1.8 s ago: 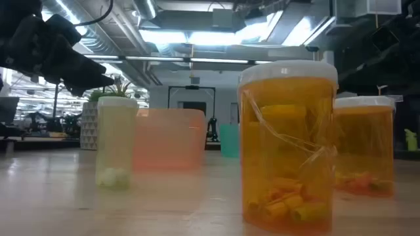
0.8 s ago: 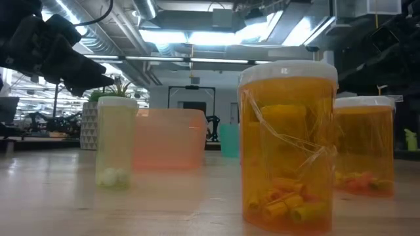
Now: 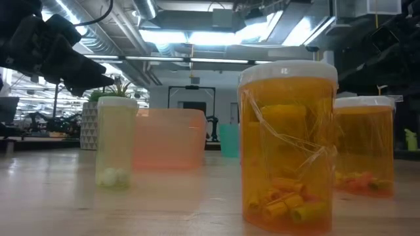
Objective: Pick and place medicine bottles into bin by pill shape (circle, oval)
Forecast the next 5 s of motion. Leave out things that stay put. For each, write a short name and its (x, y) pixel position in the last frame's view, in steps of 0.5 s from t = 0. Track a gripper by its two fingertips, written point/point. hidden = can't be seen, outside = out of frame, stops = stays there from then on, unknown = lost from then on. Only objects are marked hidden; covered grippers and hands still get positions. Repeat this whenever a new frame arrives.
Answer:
robot's left gripper: (114, 82)/(106, 72) (114, 82)/(106, 72) (114, 82)/(107, 72) (119, 73)/(117, 62) (119, 67)/(120, 60) (119, 68)/(120, 57) (121, 40)/(116, 23) (145, 24)/(142, 17) (155, 35)/(155, 29) (169, 50)/(168, 45) (170, 31)/(165, 24)
robot's right gripper: (345, 78)/(334, 84) (341, 59)/(331, 68) (334, 10)/(324, 24) (337, 2)/(330, 19) (334, 8)/(328, 23) (330, 33)/(329, 44) (318, 24)/(318, 34) (303, 36)/(304, 44) (304, 37)/(304, 44) (326, 67)/(328, 77) (357, 70)/(353, 83)

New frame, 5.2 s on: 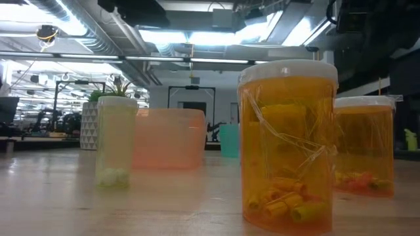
robot's left gripper: (170, 25)/(165, 15) (170, 27)/(169, 19) (169, 30)/(164, 20) outside outside outside (212, 9)/outside (195, 5)/outside (147, 19)/(134, 3) (82, 89)/(55, 78) (103, 137)/(81, 140)
robot's right gripper: (357, 70)/(352, 82) (347, 76)/(343, 84) (350, 76)/(345, 85) (351, 76)/(346, 84) (372, 73)/(362, 85) (383, 78)/(369, 88) (384, 79)/(369, 89) (393, 80)/(384, 92) (405, 77)/(396, 91) (402, 77)/(394, 91) (398, 77)/(391, 91)

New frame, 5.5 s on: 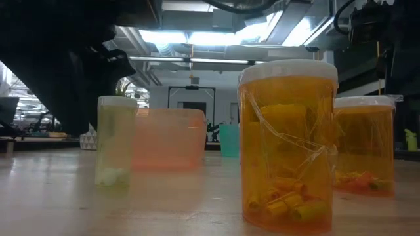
small pale yellow pill bottle: (115, 142) (115, 142) (115, 142) (120, 138) (124, 134) (136, 117) (175, 47) (178, 53) (176, 97) hidden hidden
robot's left gripper: (111, 137)/(88, 137) (128, 129)/(104, 125) (139, 125)/(118, 118) (143, 125)/(125, 119) (141, 124)/(128, 121) (170, 85)/(161, 79) outside (176, 45)/(174, 44) (175, 88)/(173, 87) (186, 121)/(185, 120) (188, 124)/(187, 124)

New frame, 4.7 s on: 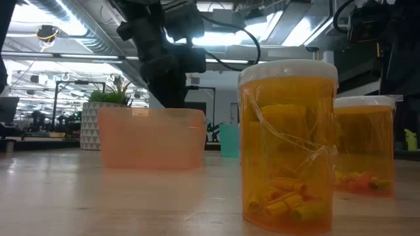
robot's left gripper: (188, 125)/(187, 124) (188, 124)/(186, 124) (188, 124)/(187, 124) (198, 113)/(198, 111) (194, 97)/(193, 94) (194, 70)/(192, 63) (232, 55)/(233, 45) (262, 69)/(266, 59) (258, 117)/(262, 117) (253, 117)/(258, 118) (253, 118)/(257, 118)

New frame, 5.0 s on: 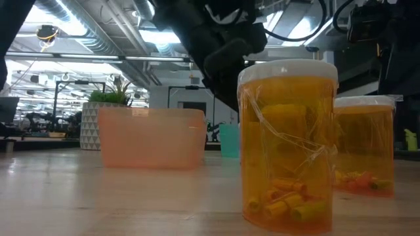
robot's left gripper: (253, 118)/(257, 118) (251, 118)/(259, 118) (244, 123)/(251, 123) (244, 125)/(251, 125) (244, 125)/(251, 125) (245, 125)/(250, 125) (244, 126)/(250, 125) (245, 126)/(250, 125) (246, 131)/(251, 130) (249, 134)/(254, 134) (251, 129)/(256, 129)

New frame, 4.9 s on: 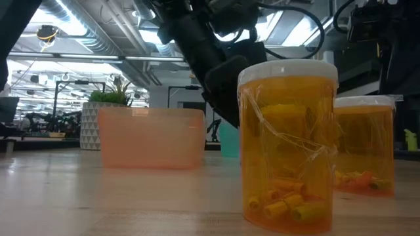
small pink pill bottle: (249, 144) (244, 135) (232, 82) (168, 74) (150, 100) hidden hidden hidden hidden hidden hidden
robot's left gripper: (250, 132)/(254, 132) (250, 128)/(253, 128) (236, 69)/(238, 66) (164, 47)/(162, 44) (164, 107)/(164, 106) (166, 129)/(167, 128) (171, 128)/(172, 128) (170, 128)/(170, 128) (172, 125)/(172, 125) (176, 92)/(177, 89) (161, 70)/(158, 59)

